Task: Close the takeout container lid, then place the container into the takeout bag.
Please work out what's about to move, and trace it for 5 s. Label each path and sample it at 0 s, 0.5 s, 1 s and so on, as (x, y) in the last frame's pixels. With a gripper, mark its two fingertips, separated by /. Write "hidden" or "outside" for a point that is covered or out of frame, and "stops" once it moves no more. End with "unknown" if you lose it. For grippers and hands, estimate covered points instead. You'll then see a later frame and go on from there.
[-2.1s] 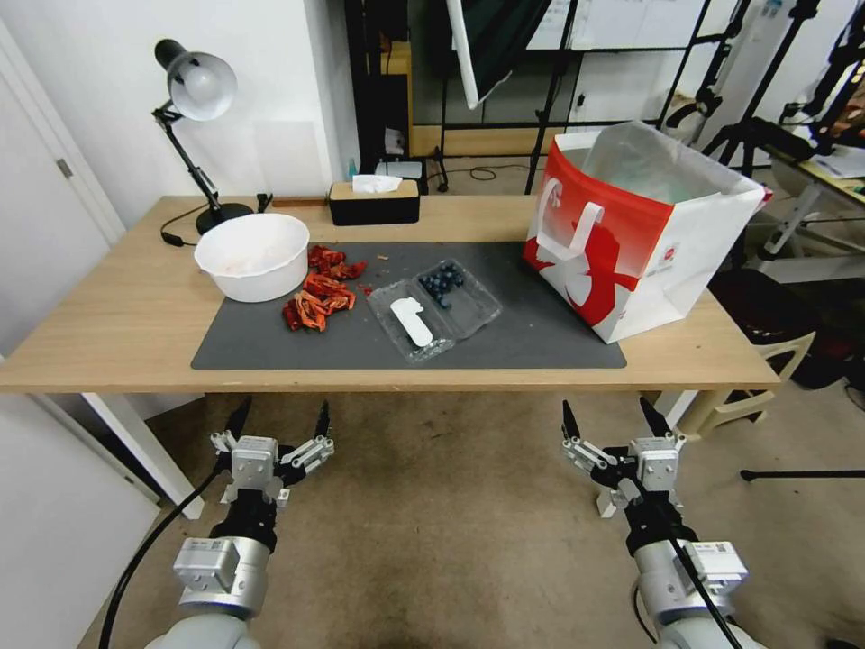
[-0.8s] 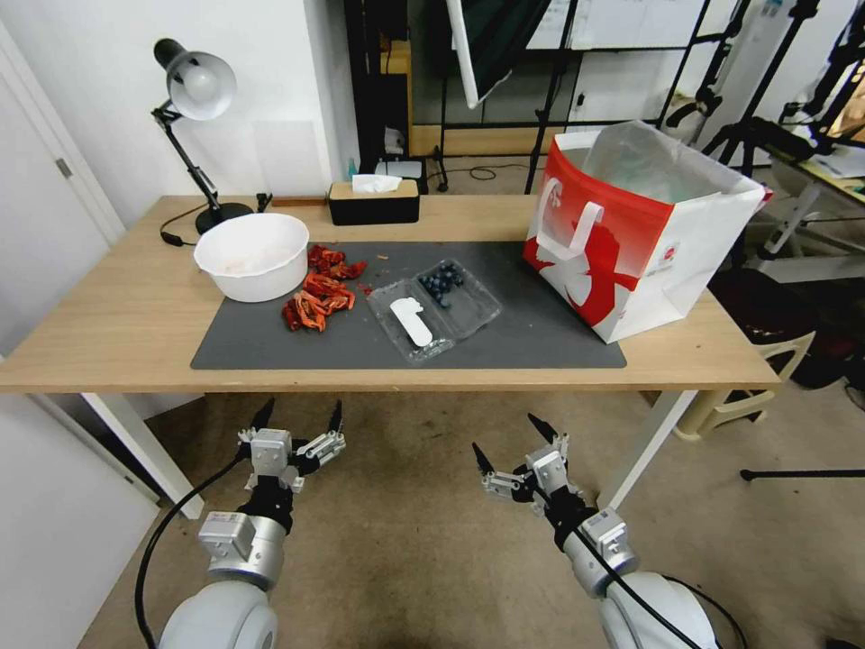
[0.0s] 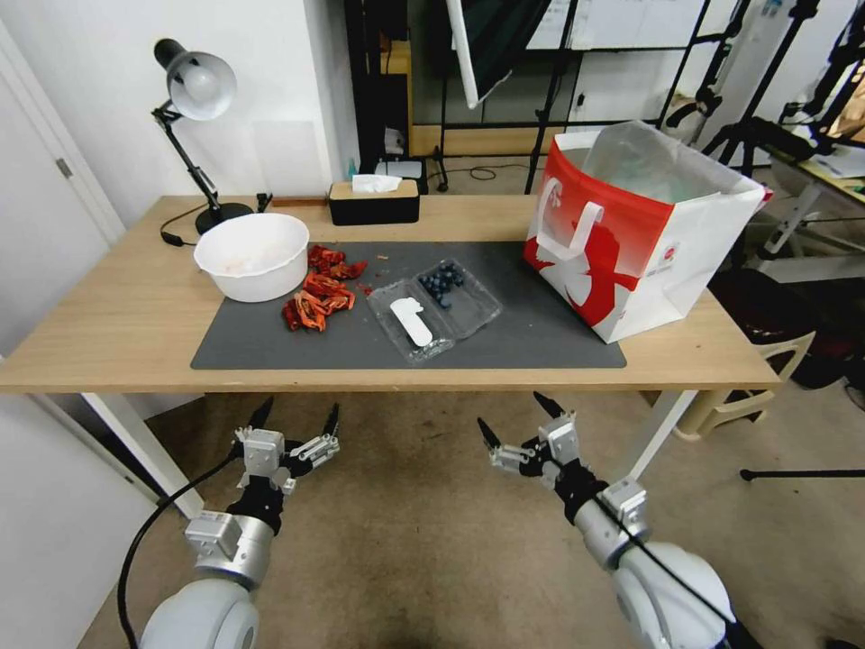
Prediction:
clear plastic clamshell container with blueberries: (434, 310) (434, 310) (434, 310) (434, 310) (434, 310) (434, 310) (434, 310) (430, 307) (419, 303) (414, 303) (410, 303)
robot's left gripper: (275, 398)/(337, 403) (273, 397)/(335, 404) (271, 399)/(332, 405) (269, 399)/(329, 405) (268, 400)/(328, 406) (266, 401)/(326, 406) stops
robot's right gripper: (533, 399)/(479, 426) (525, 360)/(479, 363) (481, 338)/(447, 320) (468, 345)/(429, 328) (458, 342)/(418, 327) (451, 345)/(410, 329) (448, 339)/(409, 323) (436, 327)/(396, 315) (415, 330)/(374, 320) (402, 336)/(360, 326) (413, 342)/(369, 336)

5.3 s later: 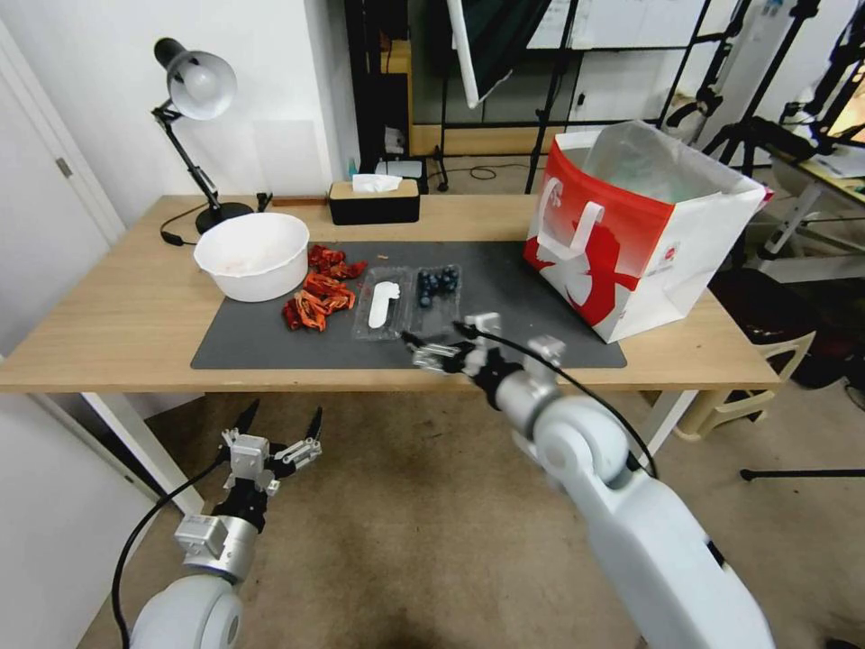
robot's left gripper: (260, 401)/(320, 408) (262, 396)/(322, 404) (269, 395)/(328, 400) (322, 371)/(360, 353) (380, 357)/(408, 325) (401, 338)/(429, 306) (405, 344)/(434, 310) (399, 343)/(427, 309) (387, 341)/(413, 306) (378, 332)/(399, 294) (386, 313)/(407, 278)
robot's right gripper: (456, 322)/(407, 333) (550, 338)/(491, 358) (569, 384)/(510, 397) (548, 374)/(490, 390) (554, 375)/(495, 391) (557, 378)/(497, 393) (554, 377)/(495, 393) (552, 377)/(494, 393) (545, 378)/(487, 394) (542, 382)/(485, 399) (541, 384)/(484, 402)

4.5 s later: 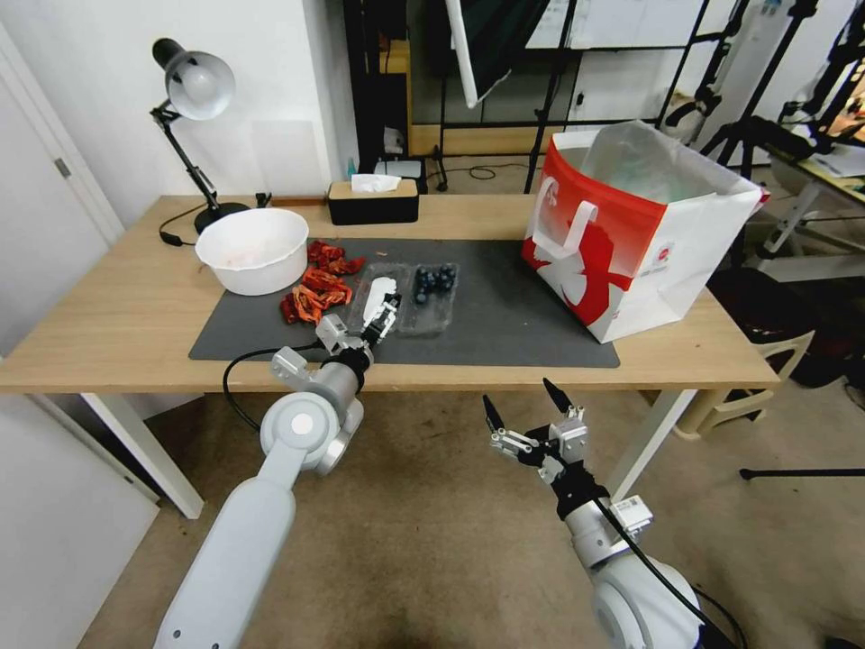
clear plastic clamshell container with blueberries: (404, 299) (415, 291) (427, 288) (436, 287) (442, 286) stops
robot's left gripper: (378, 332)/(399, 294) (386, 313)/(407, 278) (392, 294)/(415, 262) (421, 293)/(448, 266) (441, 317)/(472, 293) (443, 315)/(459, 303) (447, 307)/(447, 307) stops
robot's right gripper: (542, 382)/(485, 399) (541, 384)/(484, 402) (541, 384)/(483, 402) (541, 384)/(483, 402) (542, 383)/(484, 401) (547, 376)/(489, 393) (547, 371)/(489, 387) (552, 344)/(503, 344) (538, 305)/(505, 283) (505, 301)/(474, 272) (487, 297)/(454, 269)

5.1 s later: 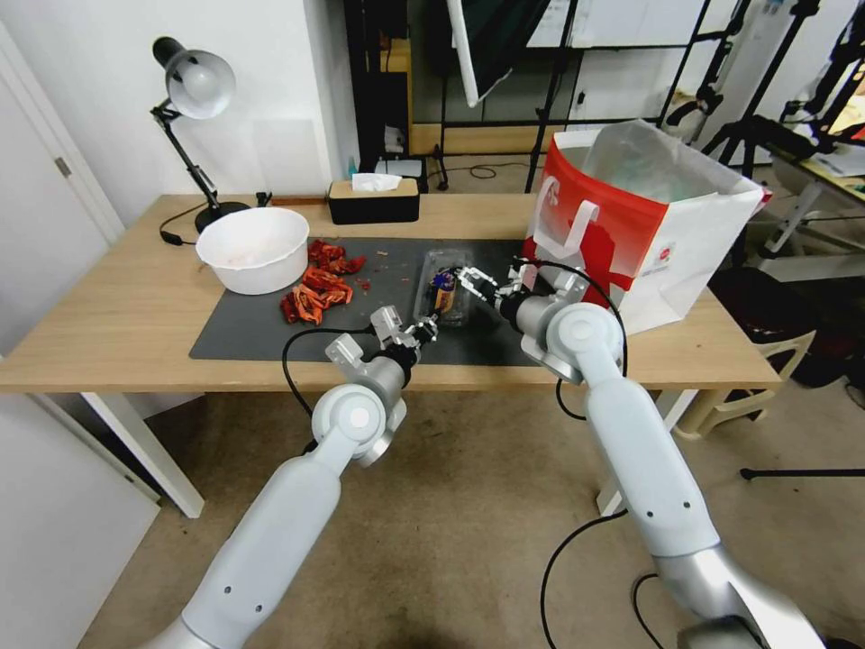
clear plastic clamshell container with blueberries: (443, 287) (444, 288) (444, 285) (442, 282) (441, 279) (496, 213) (566, 130) (662, 78) (695, 91) hidden hidden
robot's left gripper: (440, 310)/(440, 310) (440, 311)/(440, 311) (439, 309)/(439, 309) (435, 307)/(436, 307) (365, 305)/(368, 303) (309, 344)/(347, 345) (256, 394)/(316, 391) (260, 415)/(319, 412) (267, 421)/(326, 417) stops
robot's right gripper: (485, 298)/(452, 270) (469, 306)/(434, 280) (465, 305)/(446, 291) (459, 300)/(458, 299) (457, 287)/(457, 287) (467, 245)/(467, 245) (536, 140)/(536, 140) (685, 81)/(684, 81) (687, 136)/(684, 135) (686, 164)/(655, 146) (680, 141)/(626, 118)

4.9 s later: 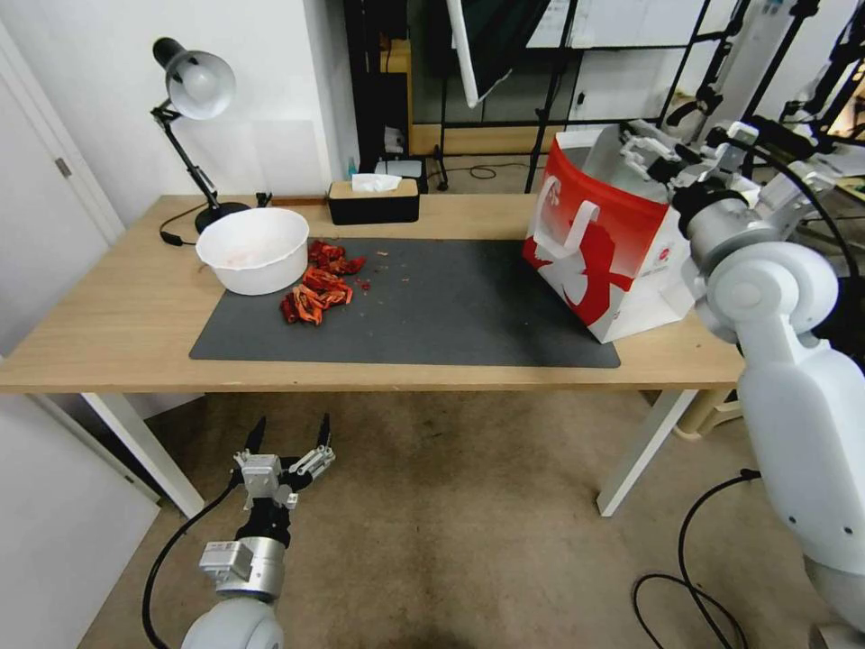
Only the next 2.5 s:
robot's right gripper: (685, 144)/(632, 121) (612, 192)/(550, 199) (618, 302)/(555, 311) (626, 361)/(562, 363) (623, 404)/(563, 400) (622, 405)/(562, 402)

